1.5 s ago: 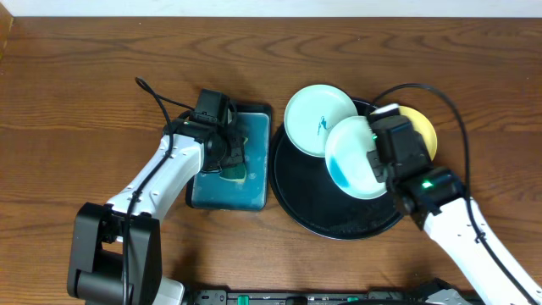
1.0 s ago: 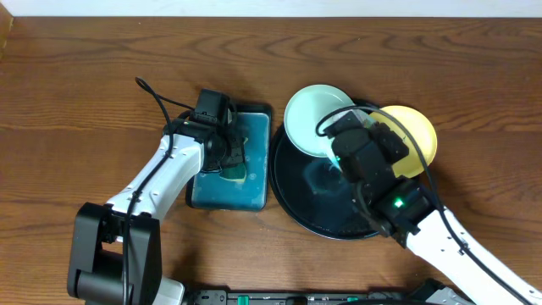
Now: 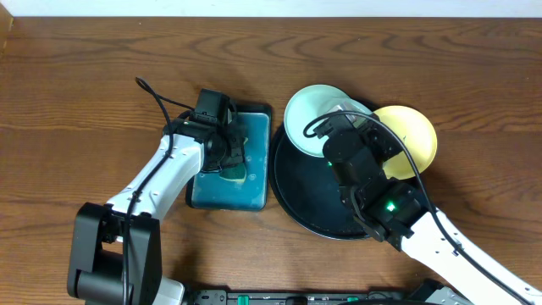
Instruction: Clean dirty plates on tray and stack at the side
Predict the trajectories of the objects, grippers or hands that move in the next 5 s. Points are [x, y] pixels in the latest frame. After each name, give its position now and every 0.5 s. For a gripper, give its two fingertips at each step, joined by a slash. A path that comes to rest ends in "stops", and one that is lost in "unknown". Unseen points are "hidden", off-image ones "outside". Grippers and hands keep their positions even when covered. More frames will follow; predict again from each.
pale green plate: [351, 131] [405, 121] [459, 110] [472, 122] [468, 141] [466, 152] stops
yellow plate: [396, 142] [396, 142] [396, 142] [396, 142] [396, 142] [396, 142] [396, 142] [392, 142] [393, 146] [395, 146] [387, 152]
robot's right gripper: [374, 117]/[374, 117] [398, 121]/[398, 121] [491, 131]/[491, 131] [512, 139]/[512, 139] [511, 170]/[511, 170] [486, 164]/[500, 178] [432, 140]/[445, 147] [428, 144]/[431, 144] [432, 153]/[434, 154] [433, 152]/[433, 152] [430, 166]/[430, 166]

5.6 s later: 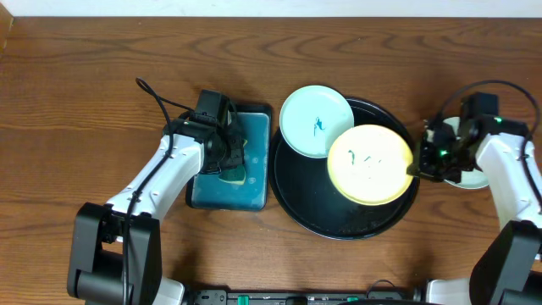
yellow plate: [371, 164] [351, 182] [340, 192] stops
green and yellow sponge: [233, 161] [246, 147] [270, 147] [297, 165] [324, 182] [343, 178] [357, 161] [345, 178] [342, 162] [356, 169] [341, 175]
robot's left gripper: [230, 160]/[232, 160] [230, 159]/[232, 158] [291, 145]/[293, 146] [346, 171]/[348, 172] [342, 190]/[344, 191] [318, 169]/[321, 169] [352, 162]/[354, 162] [337, 185]/[339, 186] [340, 151]/[342, 152] [357, 172]/[359, 173] [333, 159]/[336, 160]
robot's right gripper: [410, 171]/[410, 171] [381, 193]/[381, 193] [377, 193]/[377, 193] [377, 194]/[377, 194] [377, 196]/[377, 196] stops

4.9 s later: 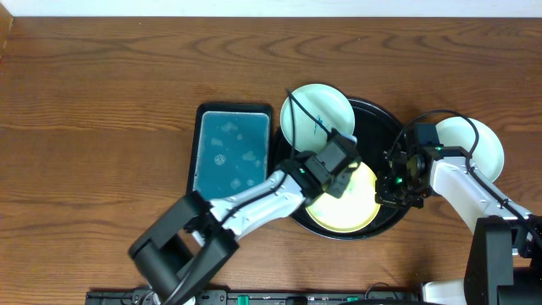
green and yellow sponge: [341, 175] [342, 175] [342, 175] [345, 168] [330, 162] [315, 156] [257, 145] [239, 158] stops
robot's left gripper: [336, 170]/[338, 171] [353, 155]/[355, 156] [344, 172]/[346, 173] [338, 163]/[340, 164] [330, 170]/[332, 171] [322, 170]/[325, 171] [246, 139]/[248, 139] [237, 159]/[240, 159] [236, 160]/[238, 160] [226, 163]/[242, 161] [231, 169]/[240, 168]

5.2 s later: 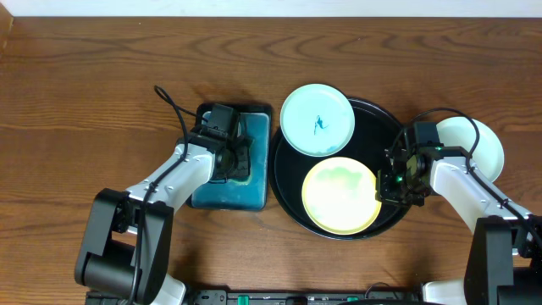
yellow plate: [341, 196] [341, 196] [341, 196] [341, 196] [341, 196] [337, 193] [345, 181] [359, 170] [384, 152] [379, 138] [379, 130]
pale green plate with blue mark: [318, 120] [318, 120] [318, 120] [318, 120] [318, 120] [320, 117] [325, 115] [329, 113] stops
robot's left gripper: [235, 169]/[237, 169] [225, 165]/[242, 164] [227, 152]/[241, 151] [229, 146]/[238, 146] [226, 161]/[243, 159] stops
robot's right gripper: [377, 197]/[381, 197] [378, 197]/[381, 198] [378, 197]/[381, 198] [378, 198]/[381, 198] [375, 193]/[383, 195] [371, 194]/[371, 194] [366, 192]/[366, 192] [398, 173]/[398, 173] [425, 151]/[425, 151] [416, 133]/[416, 133] [405, 115]/[405, 115]

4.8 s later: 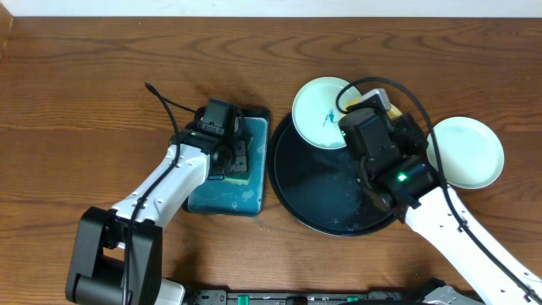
yellow plate: [377, 130] [381, 130] [377, 127] [413, 135] [450, 143] [464, 150] stops
pale green plate with blue mark: [329, 113] [329, 113] [329, 113] [329, 113] [329, 113] [329, 113] [329, 113] [329, 113] [329, 113] [325, 120] [322, 139]
robot's right gripper: [406, 119]/[406, 119] [404, 114]/[404, 114] [406, 115]/[406, 115] [459, 137]/[459, 137] [485, 166]/[485, 166] [488, 163]/[498, 177] [449, 126]/[462, 139] [396, 96]/[417, 100] [354, 112]/[372, 111] [360, 129]/[360, 129] [365, 157]/[365, 157]

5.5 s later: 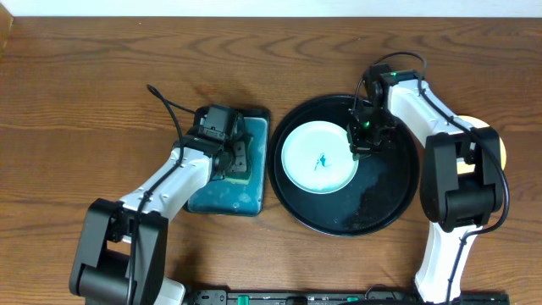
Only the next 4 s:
green and yellow sponge: [238, 160] [238, 160] [238, 160] [238, 158] [238, 158] [239, 154] [230, 142] [219, 133] [215, 130]
robot's left gripper: [225, 160]/[242, 159] [237, 159]/[239, 159] [227, 156]/[240, 155] [224, 151]/[242, 149] [238, 154]/[240, 154] [235, 150]/[238, 150] [231, 137]/[233, 137] [216, 128]/[217, 128] [212, 125]/[212, 126]

